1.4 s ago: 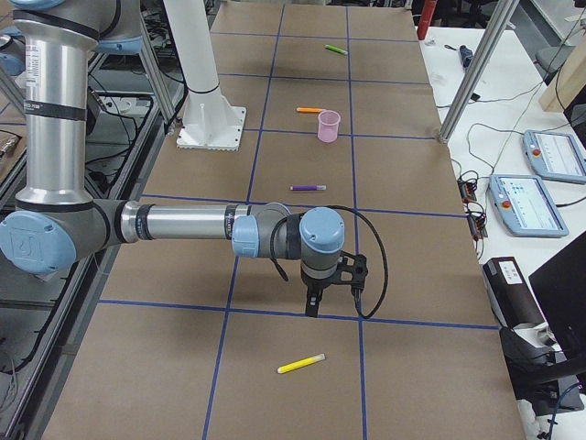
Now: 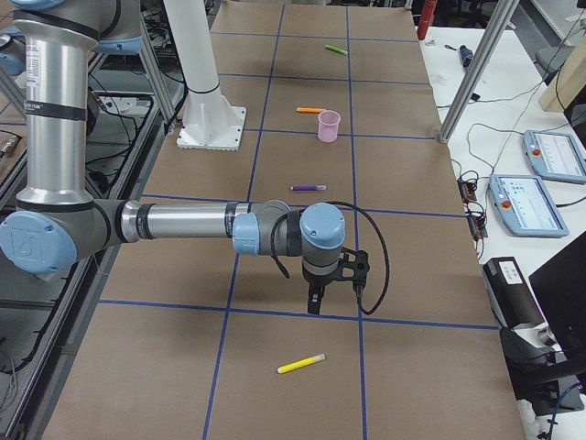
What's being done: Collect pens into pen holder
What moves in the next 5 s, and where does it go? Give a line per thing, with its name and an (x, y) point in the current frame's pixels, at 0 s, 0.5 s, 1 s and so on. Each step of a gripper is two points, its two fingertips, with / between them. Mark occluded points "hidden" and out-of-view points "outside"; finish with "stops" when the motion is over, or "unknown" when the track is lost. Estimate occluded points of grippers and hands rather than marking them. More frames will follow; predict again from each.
robot's left gripper: outside (344, 0)/(336, 8) (348, 25)/(342, 33) (348, 40)/(342, 48) (345, 47)/(338, 54) (343, 50)/(337, 56) (341, 51)/(337, 56) (341, 52)/(336, 57) stops
robot's right gripper: (320, 274)/(315, 307) (326, 265)/(322, 298) (323, 267)/(319, 300) (323, 266)/(319, 298) stops

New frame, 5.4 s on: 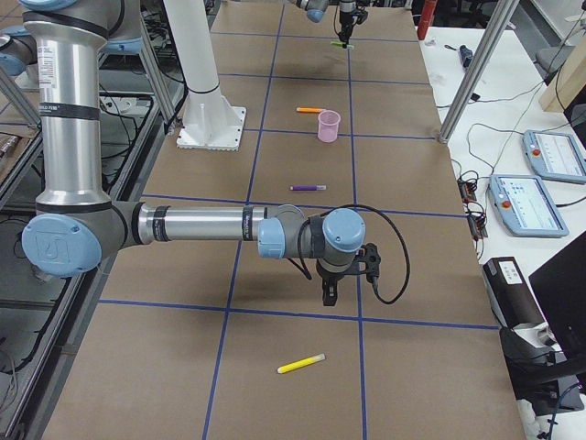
green pen: (342, 45) (353, 38) (363, 31) (369, 30) (370, 31) (370, 32) (370, 32) (371, 33) (372, 33) stops
yellow pen: (301, 364) (301, 364) (301, 364) (301, 364) (301, 364) (301, 364) (301, 364) (301, 364) (301, 364) (302, 363) (313, 348)
robot's left gripper: (345, 49)/(344, 50) (359, 40)/(357, 41) (367, 35)/(366, 36) (372, 33)/(371, 34) stops
robot's right gripper: (326, 268)/(327, 299) (320, 299)/(327, 331) (313, 322)/(322, 354) (309, 334)/(318, 367) (311, 345)/(321, 377) (311, 347)/(322, 379) (308, 345)/(317, 377) (308, 346)/(316, 374) (311, 354)/(314, 366) (312, 357)/(313, 363) (320, 350)/(322, 355)

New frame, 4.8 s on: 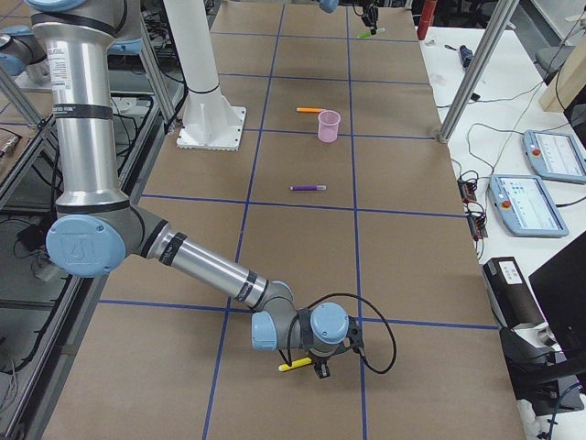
green pen: (372, 33) (371, 42) (371, 52) (361, 70) (353, 87) (347, 101) (344, 107) (339, 113) (333, 119) (330, 124) (329, 125)
yellow pen: (302, 362) (324, 333) (347, 304) (360, 286) (368, 275) (375, 266) (375, 262) (377, 255) (378, 248) (380, 236) (381, 213)
robot's left gripper: (374, 37)/(373, 38) (377, 35)/(375, 36) (376, 50)/(375, 51) (365, 73)/(363, 74) (355, 85)/(353, 85) (352, 101)/(350, 102) (349, 108)/(347, 108) (345, 114)/(343, 114) (345, 115)/(341, 116) (345, 112)/(336, 112) (349, 97)/(342, 100)
robot's right gripper: (313, 355)/(315, 361) (334, 333)/(335, 339) (358, 298)/(359, 303) (371, 280)/(372, 286) (380, 267)/(382, 272) (385, 259)/(387, 264) (386, 256)/(388, 261) (386, 253)/(388, 258) (387, 244)/(389, 250) (391, 229)/(394, 234) (393, 204)/(396, 209)

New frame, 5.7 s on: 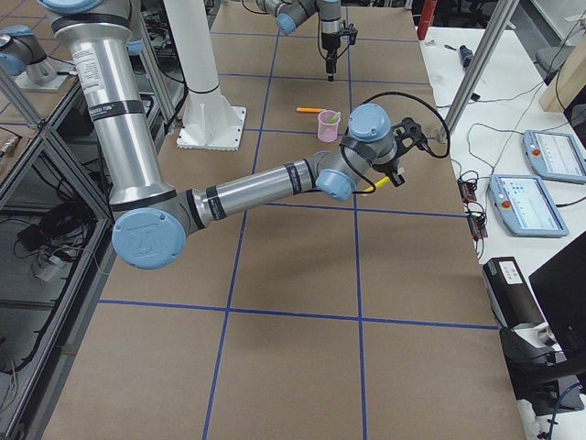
yellow pen: (384, 181) (378, 165) (372, 150) (366, 138) (360, 132) (358, 130) (357, 128) (357, 127) (357, 126) (355, 120) (349, 110)
orange pen: (311, 110) (311, 110) (311, 110) (311, 110) (311, 110) (311, 110) (311, 110) (312, 109) (313, 108) (325, 96) (343, 76)
robot's left gripper: (332, 76)/(330, 83) (324, 81)/(323, 91) (318, 94)/(316, 105) (319, 102)/(316, 113) (318, 105)/(316, 114) (317, 108)/(315, 115) (317, 110)/(315, 116) (316, 112)/(315, 116) (316, 113)/(316, 115) (333, 98)/(333, 100) (351, 74)/(351, 76)
robot's right gripper: (391, 172)/(394, 177) (383, 150)/(386, 154) (376, 136)/(379, 140) (371, 130)/(374, 133) (367, 125)/(369, 128) (364, 121)/(366, 125) (363, 121)/(366, 125) (363, 121)/(366, 125) (363, 120)/(366, 124) (363, 111)/(366, 115) (353, 100)/(355, 104)

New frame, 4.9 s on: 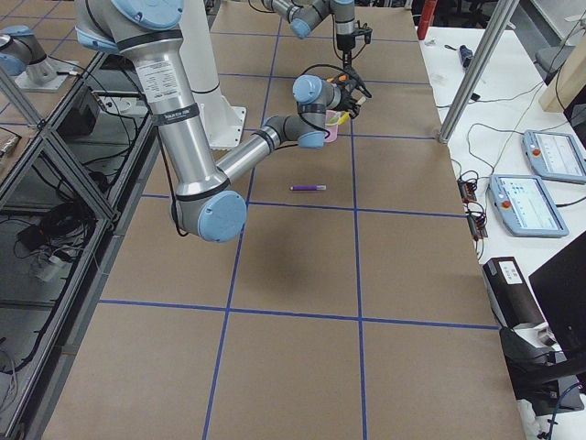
yellow pen: (352, 111) (339, 104) (334, 105) (334, 109) (334, 114) (330, 121) (328, 126) (328, 126) (328, 126) hidden hidden
orange pen: (342, 78) (348, 68) (350, 65) (349, 65) (349, 65) (349, 66) (350, 66) (354, 65) (357, 65) hidden hidden
robot's left gripper: (349, 78)/(348, 80) (355, 67)/(354, 69) (355, 67)/(354, 69) (354, 67)/(354, 69) (354, 68)/(354, 69) (354, 68)/(353, 70) (357, 67)/(356, 68) (364, 61)/(363, 63) (361, 65)/(360, 66) (352, 72)/(350, 73) (342, 88)/(340, 88)
robot's right gripper: (355, 103)/(358, 106) (342, 96)/(344, 99) (342, 95)/(344, 99) (342, 99)/(344, 102) (338, 106)/(340, 109) (337, 105)/(340, 110) (332, 97)/(342, 113) (337, 102)/(345, 119) (343, 115)/(348, 133) (340, 133)/(341, 152) (336, 148)/(336, 166)

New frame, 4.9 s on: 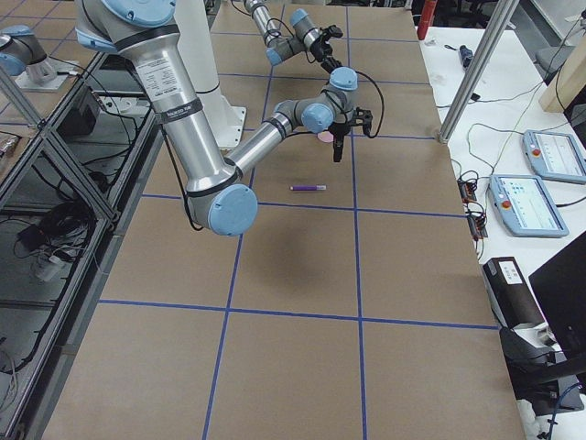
robot's left gripper: (344, 85)/(342, 85) (339, 93)/(337, 93) (340, 100)/(338, 100) (340, 104)/(339, 105) (339, 108)/(337, 108) (338, 109)/(335, 109) (341, 105)/(334, 105) (357, 94)/(351, 94) (368, 78)/(364, 79) (373, 67)/(371, 70) (373, 66)/(372, 70)
robot's right gripper: (337, 144)/(337, 163) (336, 155)/(335, 173) (335, 156)/(335, 174) (335, 156)/(335, 174) (335, 156)/(335, 174) (335, 155)/(335, 173) (335, 155)/(334, 173) (333, 154)/(333, 172) (329, 158)/(329, 176) (323, 164)/(324, 181) (320, 173)/(322, 190)

